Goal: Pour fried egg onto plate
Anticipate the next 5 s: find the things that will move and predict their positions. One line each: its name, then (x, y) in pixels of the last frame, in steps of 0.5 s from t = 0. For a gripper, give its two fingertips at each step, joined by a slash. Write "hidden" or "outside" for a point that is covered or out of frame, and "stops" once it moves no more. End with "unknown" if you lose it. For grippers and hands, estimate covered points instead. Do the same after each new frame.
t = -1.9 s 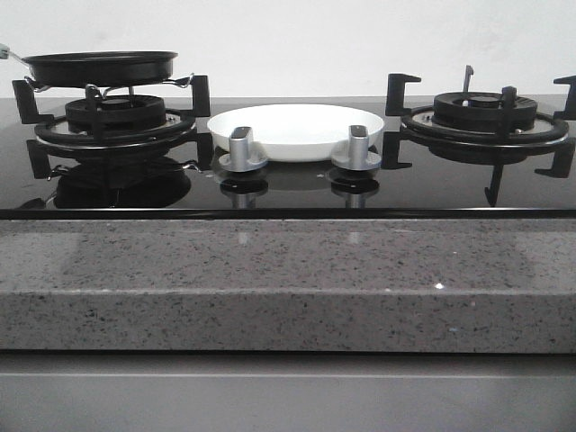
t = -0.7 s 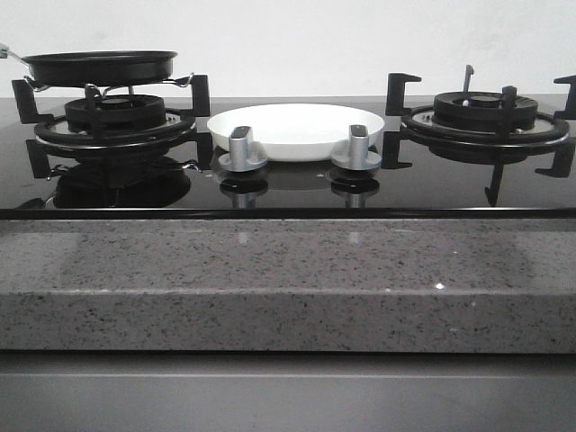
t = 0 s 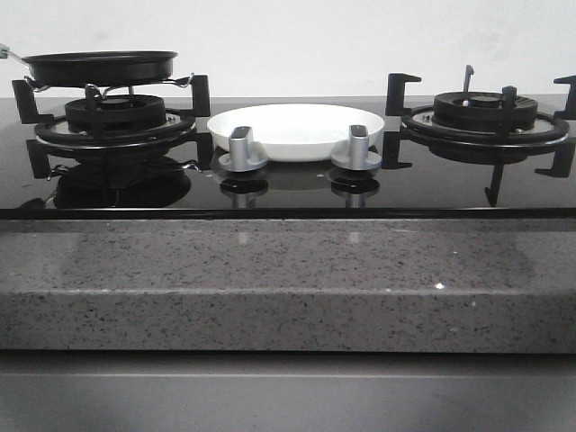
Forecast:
white plate: (296, 131) (296, 131) (296, 131) (296, 131) (296, 131) (296, 130) (297, 126) (297, 71) (298, 65) (300, 96) (301, 118)
robot's right gripper: outside outside outside (416, 44)/(459, 57) (366, 86)/(402, 96) (360, 120)/(388, 126) (370, 121)/(376, 122) (368, 85)/(371, 85) outside (398, 64)/(401, 65) (392, 99)/(395, 100)

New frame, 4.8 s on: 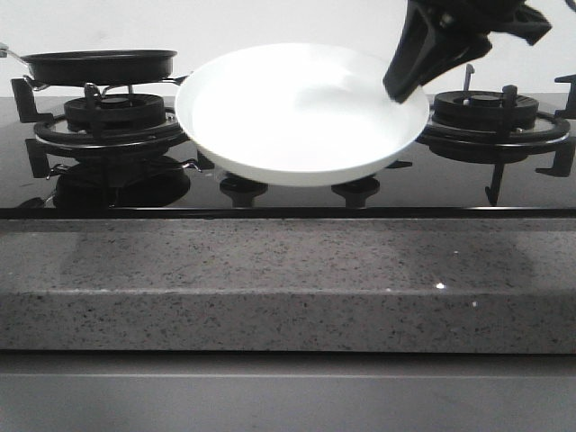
white plate: (301, 114) (300, 123) (300, 131) stops
black frying pan: (99, 68) (99, 68) (99, 68) (99, 68) (99, 68) (99, 68) (94, 63) (105, 20) (131, 5) (204, 24) (255, 12)
fried egg: hidden hidden hidden hidden hidden hidden (106, 58) hidden hidden (209, 35) (257, 23)
robot's right gripper: (395, 81)/(398, 82) (392, 100)/(395, 100) stops

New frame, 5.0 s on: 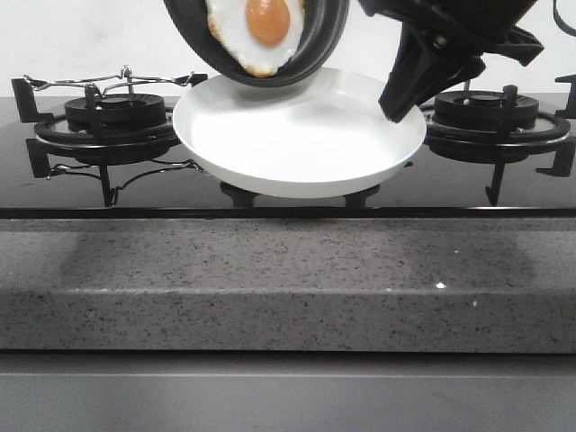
black frying pan: (256, 12) (248, 8) (240, 0) (192, 2) (144, 3) (119, 23) (101, 47) (102, 58) (102, 66) stops
fried egg: (256, 23) (265, 18) (259, 5) (276, 57) (294, 109) (297, 119) stops

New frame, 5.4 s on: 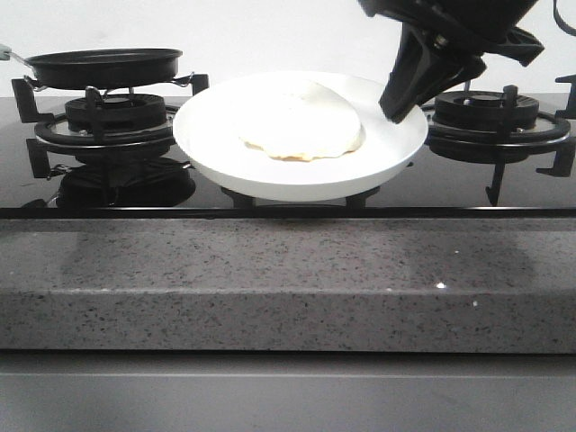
white plate: (301, 136) (311, 49) (303, 69) (297, 120) (295, 126) stops
fried egg: (298, 121) (309, 39) (300, 60) (296, 111) (294, 117) stops
robot's right gripper: (393, 103)/(396, 104) (396, 11)/(399, 12) (379, 54)/(381, 55) (370, 106)/(373, 107) (358, 66)/(385, 76) outside outside outside outside stops

